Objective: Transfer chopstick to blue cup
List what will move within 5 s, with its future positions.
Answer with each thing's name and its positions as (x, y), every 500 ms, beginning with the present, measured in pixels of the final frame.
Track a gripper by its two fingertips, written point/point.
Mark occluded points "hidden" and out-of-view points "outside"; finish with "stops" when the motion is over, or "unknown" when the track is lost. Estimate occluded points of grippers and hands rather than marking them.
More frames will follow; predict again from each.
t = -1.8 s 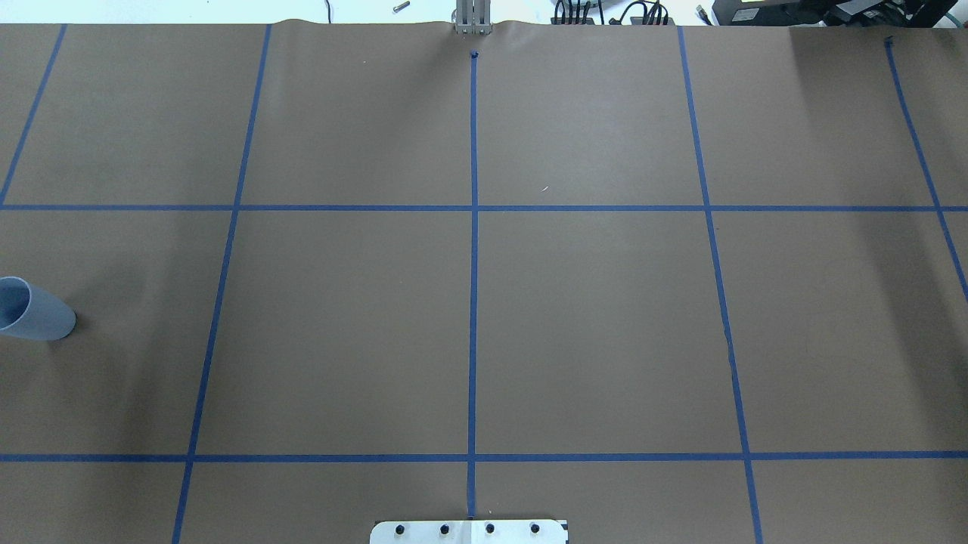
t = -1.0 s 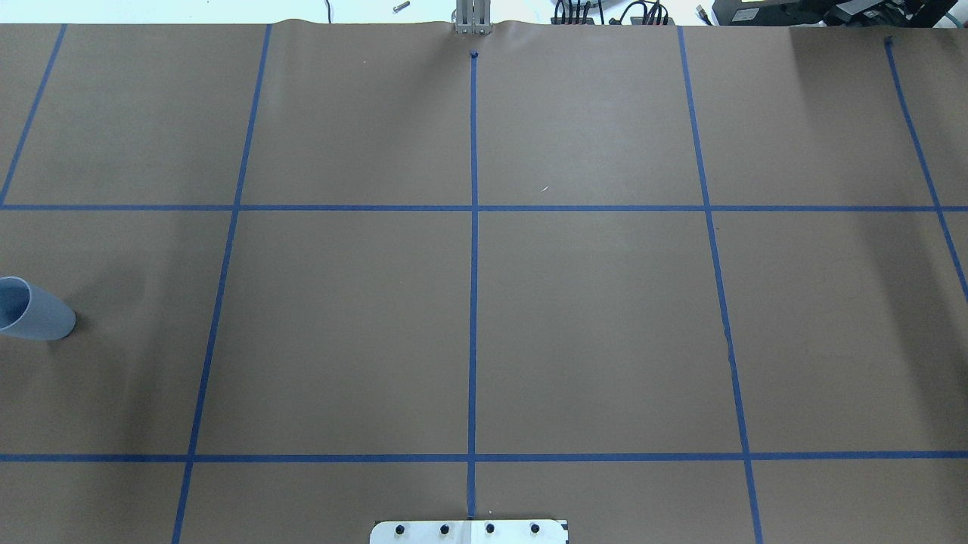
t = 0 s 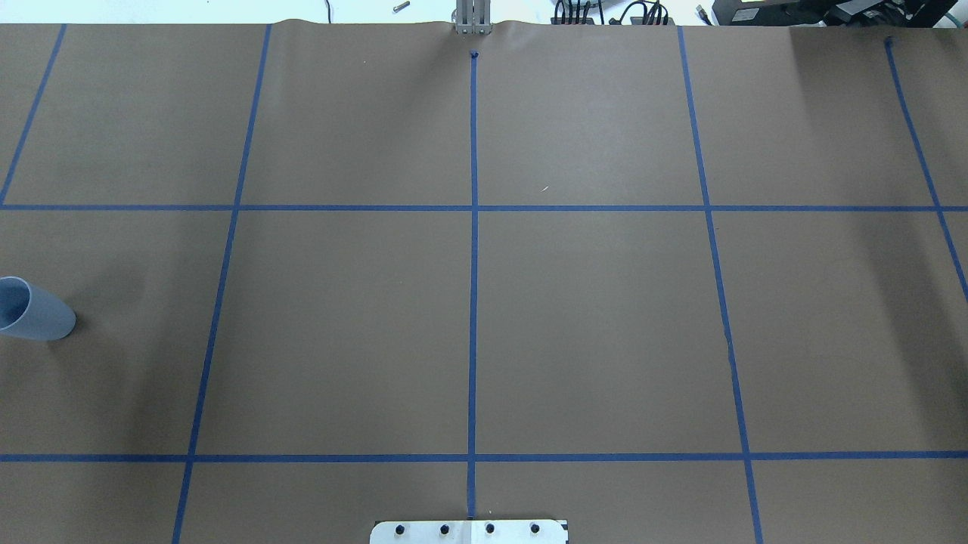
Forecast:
blue cup: (33, 310) (33, 310) (33, 310) (33, 310) (33, 310) (33, 310) (33, 310) (32, 311) (36, 309) (60, 277) (204, 182)
robot's left gripper: outside outside outside outside outside outside outside/(6, 301) outside/(11, 310) outside/(0, 307) (32, 261)/(35, 261) (158, 185)/(161, 184)

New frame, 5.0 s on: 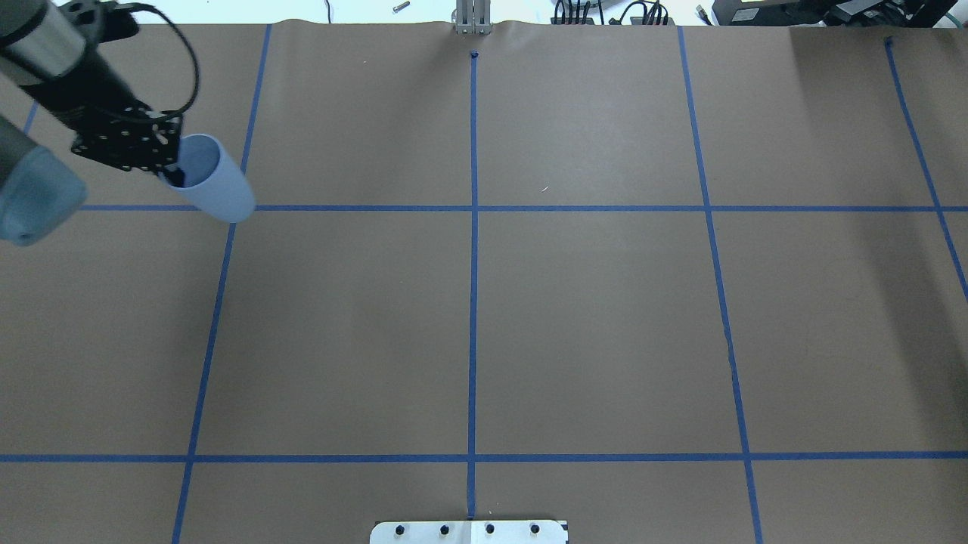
blue cup: (209, 178) (317, 192) (426, 205) (461, 223) (468, 234) (470, 240) stops
robot's left gripper: (165, 184)/(168, 184) (351, 197)/(354, 197) (417, 206)/(420, 206) (435, 226)/(438, 226) (441, 236)/(444, 236) (443, 243)/(446, 243) (440, 243)/(454, 241) (417, 216)/(474, 204) (365, 166)/(428, 149) (359, 158)/(423, 141) (358, 158)/(422, 140)

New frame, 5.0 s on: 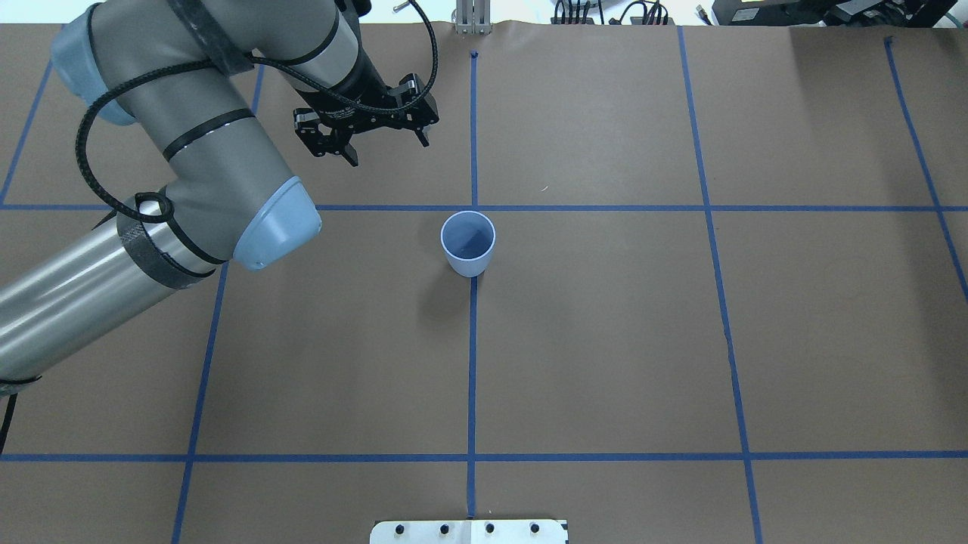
pink chopstick: hidden hidden hidden hidden hidden hidden hidden hidden hidden (956, 45) (844, 43)
robot's left gripper: (358, 158)/(422, 140) (354, 162)/(417, 145) (354, 163)/(417, 146) (353, 166)/(416, 149) (355, 165)/(419, 148) (357, 164)/(421, 147) (355, 166)/(418, 149) (354, 166)/(418, 149) (348, 167)/(411, 150) (262, 140)/(326, 132) (159, 125)/(222, 126)
robot's right gripper: outside outside outside outside outside outside outside outside outside outside (818, 25)/(825, 29)

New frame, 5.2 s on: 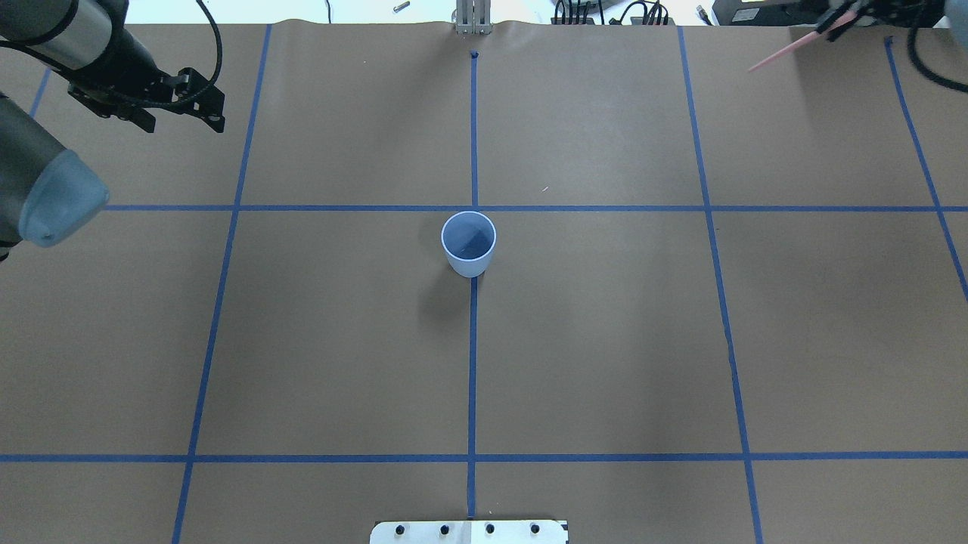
pink chopstick: (800, 42) (602, 96) (524, 153) (474, 201) (472, 217) (469, 233) (467, 248) (461, 258) stops
robot's left gripper: (139, 124)/(204, 126) (96, 123)/(160, 128) (86, 130)/(149, 136) (83, 132)/(147, 138) (82, 132)/(146, 138) (81, 132)/(145, 139) (80, 133)/(144, 139) (76, 129)/(141, 135) (30, 119)/(96, 127) outside/(14, 127) outside
robot's right gripper: (747, 42)/(754, 46) (585, 102)/(592, 107) (485, 163)/(492, 167) (466, 205)/(473, 209) (463, 230)/(470, 233) (463, 244)/(469, 247) (452, 231)/(475, 241) (460, 170)/(528, 194) (657, 120)/(721, 131) (865, 117)/(930, 127) outside

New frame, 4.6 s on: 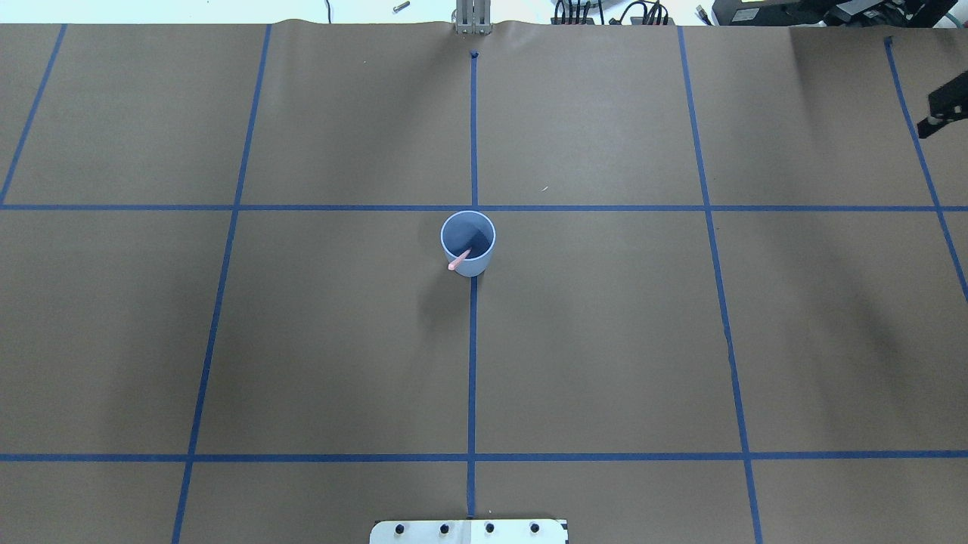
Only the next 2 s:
robot's right gripper: (903, 123)/outside outside outside outside outside

